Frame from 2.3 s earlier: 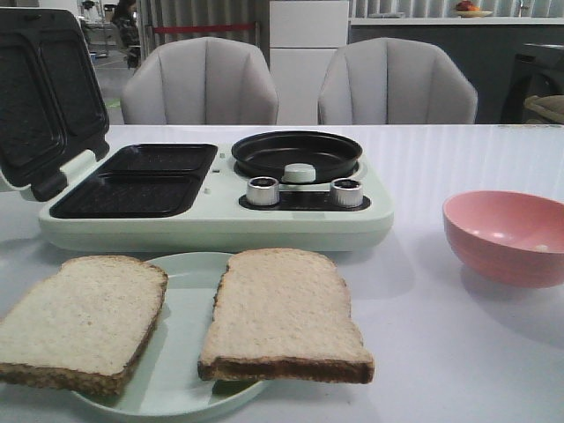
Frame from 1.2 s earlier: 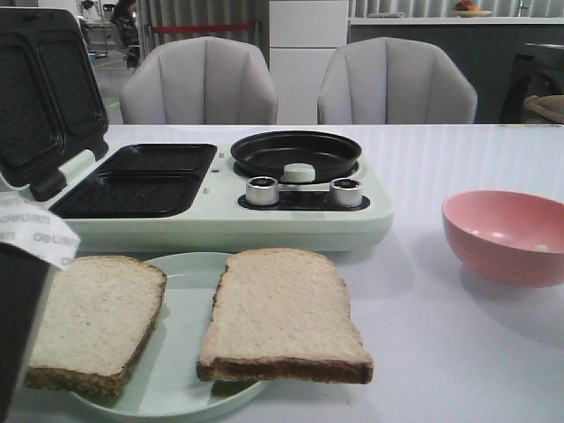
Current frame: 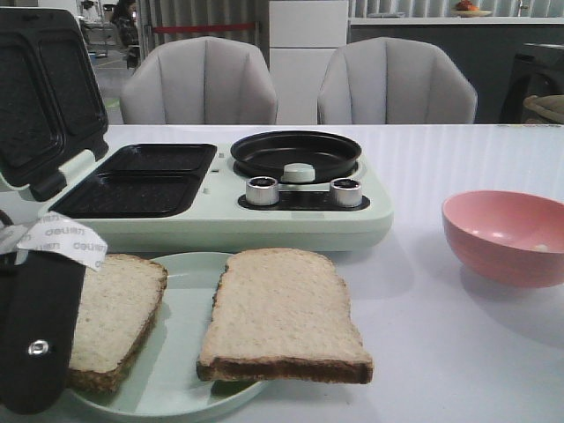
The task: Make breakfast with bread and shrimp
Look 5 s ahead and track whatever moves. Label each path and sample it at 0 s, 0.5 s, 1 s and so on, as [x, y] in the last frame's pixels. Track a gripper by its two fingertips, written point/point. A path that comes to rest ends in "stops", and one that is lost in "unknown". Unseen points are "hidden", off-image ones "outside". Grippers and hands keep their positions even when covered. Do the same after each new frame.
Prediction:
bread slice: [82, 319] [85, 309] [84, 241] [129, 112] [134, 43] [156, 64] [173, 96] [176, 123] [162, 146] [158, 149] [158, 152]
robot's left gripper: outside outside outside [33, 95]/[36, 125] [51, 9]/[58, 32] [104, 46]/[110, 63] [131, 87]/[135, 101] [143, 122]/[146, 135] [118, 159]/[120, 172] [125, 153]/[128, 174] [121, 135]/[126, 171]

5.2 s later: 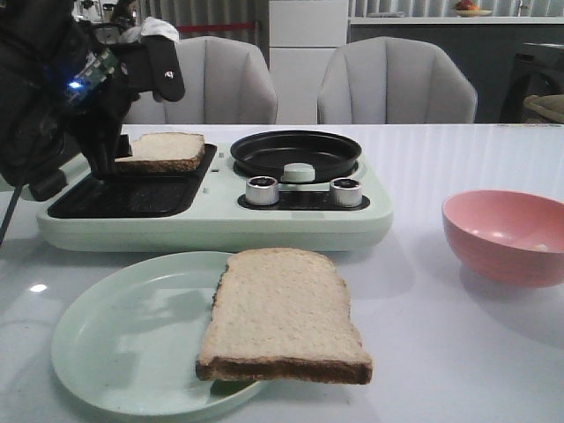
robot's left gripper: [117, 115]/[126, 152] [78, 78]/[102, 112] outside/[80, 3] outside outside stops
robot's right gripper: outside outside outside outside outside outside [466, 241]/[521, 264] [361, 264]/[404, 299] [312, 297]/[354, 334] [314, 298]/[339, 322] [313, 288]/[334, 308]

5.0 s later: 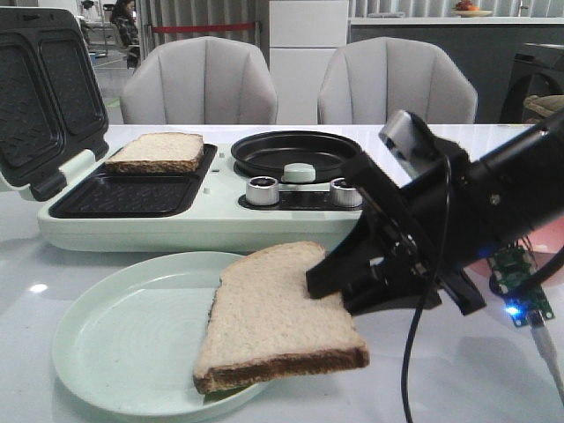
bread slice: [278, 317] [277, 240] [249, 135] [198, 142] [148, 149] [126, 161] [128, 172] [131, 177] stops
robot's right gripper: [313, 286]/[333, 306] [311, 195]/[329, 216] [293, 95]/[310, 121] [204, 60]/[222, 83] [149, 103]/[167, 120] [156, 137]/[173, 152] [147, 128]/[182, 160] [166, 46]/[211, 70] outside outside outside

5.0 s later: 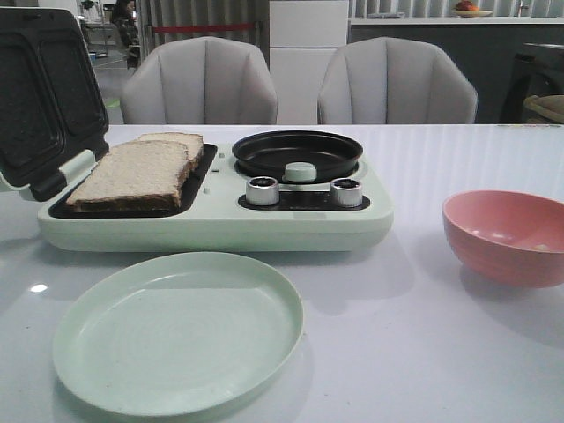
mint green sandwich maker lid: [42, 100] [42, 100] [42, 100] [42, 100] [42, 100] [42, 100] [44, 99] [55, 99] [99, 120] [129, 149] [130, 152]
robot's left gripper: outside outside outside outside outside outside outside outside [67, 28]/[82, 18] [90, 31]/[106, 21] [157, 1]/outside

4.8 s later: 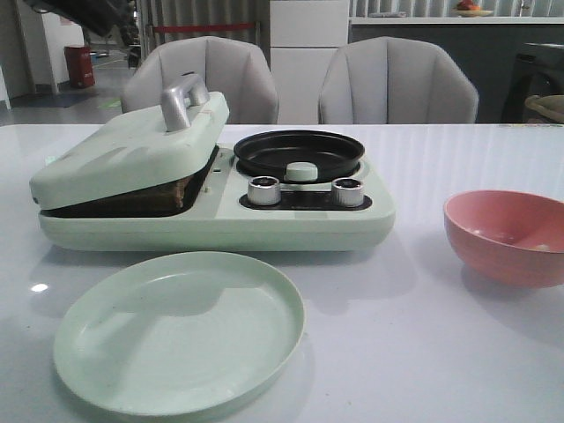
pink bowl: [513, 238] [513, 238] [513, 238] [513, 238] [513, 238] [513, 238] [513, 238] [510, 237] [507, 236] [444, 184] [381, 132]
shrimp: [538, 253] [538, 253] [538, 253] [538, 253] [538, 253] [538, 253] [538, 253] [534, 253] [531, 251] [464, 205] [397, 158]
robot's left gripper: [117, 27]/[132, 18] outside outside outside outside stops
robot's right gripper: outside outside outside outside outside outside outside [558, 239]/outside outside [499, 82]/[515, 79] [400, 20]/[414, 10]

